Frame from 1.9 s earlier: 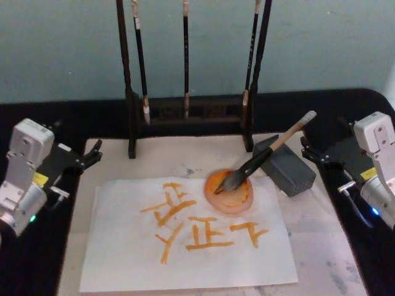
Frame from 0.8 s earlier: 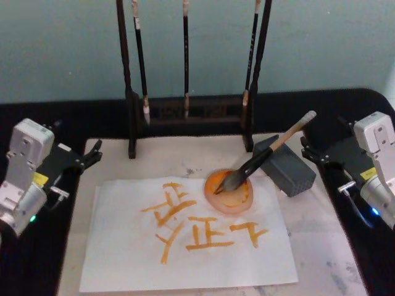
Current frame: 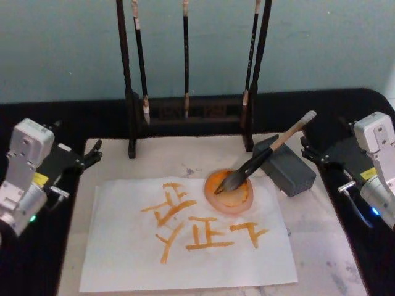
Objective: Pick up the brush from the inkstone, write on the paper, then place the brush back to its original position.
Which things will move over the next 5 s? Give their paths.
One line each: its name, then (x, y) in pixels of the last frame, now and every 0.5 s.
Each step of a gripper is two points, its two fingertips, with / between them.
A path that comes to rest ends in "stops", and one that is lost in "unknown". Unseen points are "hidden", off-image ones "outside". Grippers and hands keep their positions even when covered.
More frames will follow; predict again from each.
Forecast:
right gripper: (303, 139)/(341, 119) (303, 139)/(341, 119) (301, 136)/(335, 125) (298, 129)/(318, 134) (296, 123)/(306, 134) (290, 119)/(299, 135) (286, 118)/(296, 136) (286, 118)/(296, 136) (287, 120)/(295, 136) (290, 124)/(295, 132) (291, 126)/(295, 129)

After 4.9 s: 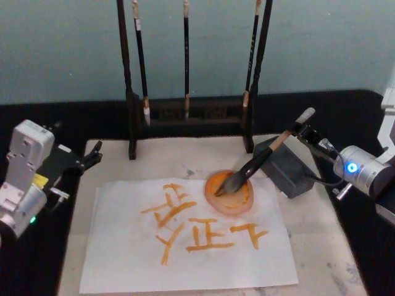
large calligraphy brush: (262, 157) (262, 155) (262, 144) (261, 132) (261, 121) (261, 139) (259, 165) (256, 180) (254, 184) (255, 189) (257, 195)
right gripper: (291, 126)/(295, 129) (291, 125)/(295, 129) (285, 112)/(290, 115) (279, 99)/(286, 101) (272, 86)/(281, 87) (268, 109)/(278, 108) (261, 139)/(272, 136) (256, 157)/(267, 152) (253, 161)/(265, 156) (254, 166)/(265, 161) (257, 173)/(268, 168)

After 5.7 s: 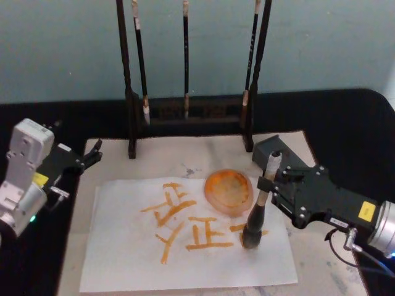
large calligraphy brush: (260, 203) (261, 205) (265, 184) (264, 159) (260, 140) (260, 132) (262, 137) (263, 142) (264, 146) (263, 152) (262, 154)
right gripper: (261, 183)/(272, 178) (263, 185)/(274, 180) (268, 162)/(279, 157) (269, 133)/(279, 130) (271, 110)/(280, 109) (279, 99)/(286, 100) (285, 104)/(291, 105) (290, 109)/(295, 111) (293, 114)/(297, 116) (291, 120)/(295, 123) (292, 124)/(296, 127)

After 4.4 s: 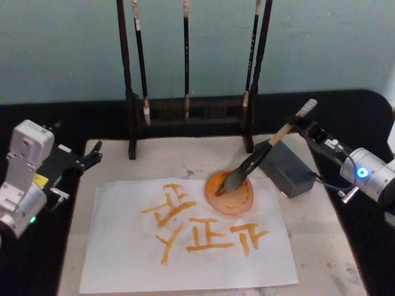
right gripper: (291, 119)/(294, 122) (292, 124)/(296, 127) (292, 124)/(296, 128) (292, 123)/(297, 131) (292, 122)/(298, 133) (292, 120)/(300, 136) (290, 126)/(305, 137) (288, 134)/(311, 137) (280, 141)/(310, 134) (267, 148)/(305, 130) (262, 150)/(302, 128)

